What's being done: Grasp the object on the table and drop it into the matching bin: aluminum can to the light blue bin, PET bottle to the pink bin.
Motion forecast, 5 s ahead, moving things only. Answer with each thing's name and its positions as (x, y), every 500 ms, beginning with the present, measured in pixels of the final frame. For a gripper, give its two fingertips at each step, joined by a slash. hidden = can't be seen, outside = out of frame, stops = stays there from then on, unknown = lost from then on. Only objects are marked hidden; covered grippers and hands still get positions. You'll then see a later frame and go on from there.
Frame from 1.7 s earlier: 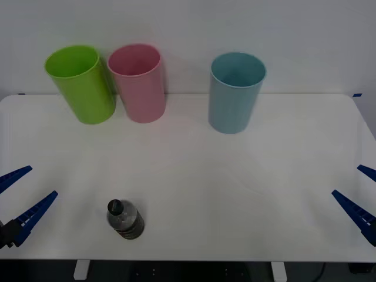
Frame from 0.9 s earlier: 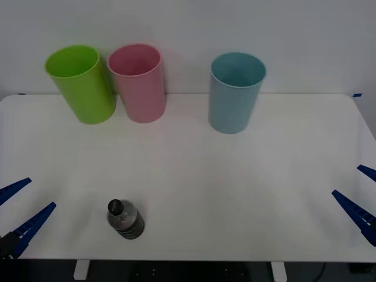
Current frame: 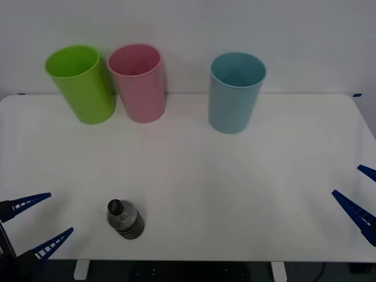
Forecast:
PET bottle with black cap: (125, 219) (125, 219) (125, 219) (125, 219) (125, 219) (125, 219) (123, 216) (118, 209) (96, 192) (71, 165) (64, 130)
robot's left gripper: (71, 228)/(50, 196) (85, 235)/(68, 203) (102, 237)/(87, 203) (118, 234)/(103, 201) (133, 232)/(118, 199) (141, 231)/(126, 198) (136, 220)/(128, 204) (133, 209)/(130, 203) (106, 192)/(102, 187) (81, 163)/(77, 160) (76, 129)/(71, 127)

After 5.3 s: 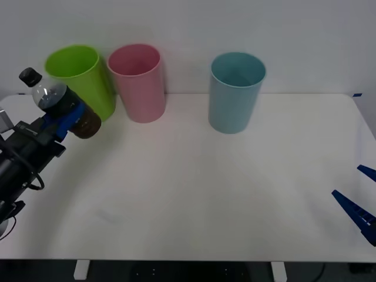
PET bottle with black cap: (63, 106) (77, 78) (90, 50) (104, 25) (119, 19) (127, 36) (136, 75) (136, 84) (135, 91) stops
robot's left gripper: (76, 103)/(71, 101) (81, 60)/(75, 60) (92, 30)/(85, 31) (111, 21)/(105, 21) (124, 13)/(118, 13) (132, 14)/(115, 14) (140, 18)/(108, 18) (131, 35)/(100, 35) (107, 64)/(78, 61) (78, 92)/(49, 84) (62, 133)/(32, 115)

